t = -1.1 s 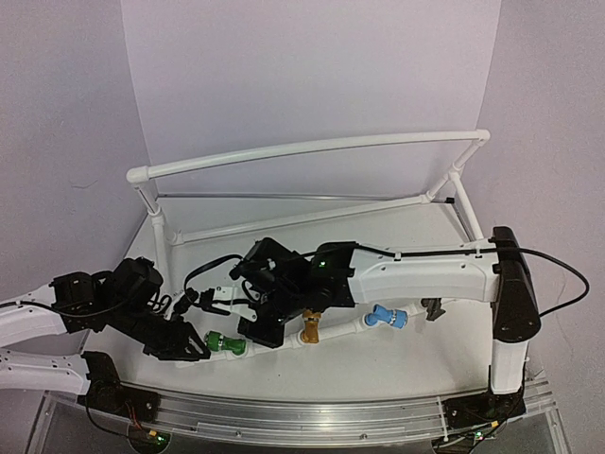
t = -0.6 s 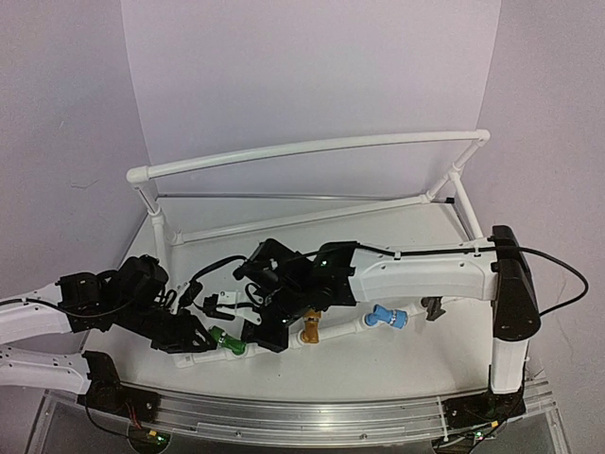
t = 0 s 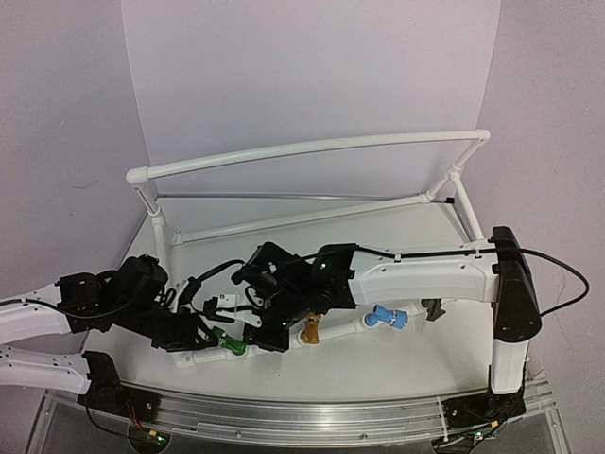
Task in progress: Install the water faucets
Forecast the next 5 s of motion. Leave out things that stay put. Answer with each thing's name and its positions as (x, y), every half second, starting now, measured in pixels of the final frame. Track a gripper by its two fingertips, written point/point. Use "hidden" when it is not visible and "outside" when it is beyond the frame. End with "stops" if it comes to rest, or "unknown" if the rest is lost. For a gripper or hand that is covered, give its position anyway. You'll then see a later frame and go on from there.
left gripper: (217, 342)/(206, 347) (203, 312)/(184, 324) (193, 297)/(169, 325) (170, 282)/(148, 320) (152, 275)/(134, 316) (146, 274)/(129, 314) (145, 273)/(128, 314) (145, 272)/(128, 312) (158, 273)/(140, 304) (194, 271)/(186, 287) (213, 266)/(206, 278)
right gripper: (245, 342)/(261, 348) (250, 323)/(263, 323) (247, 315)/(256, 317) (210, 343)/(221, 348) (196, 353)/(207, 361) (197, 348)/(208, 359) (197, 351)/(207, 361) (191, 354)/(201, 362) (211, 320)/(221, 328) (292, 232)/(299, 238) (376, 203)/(381, 208)

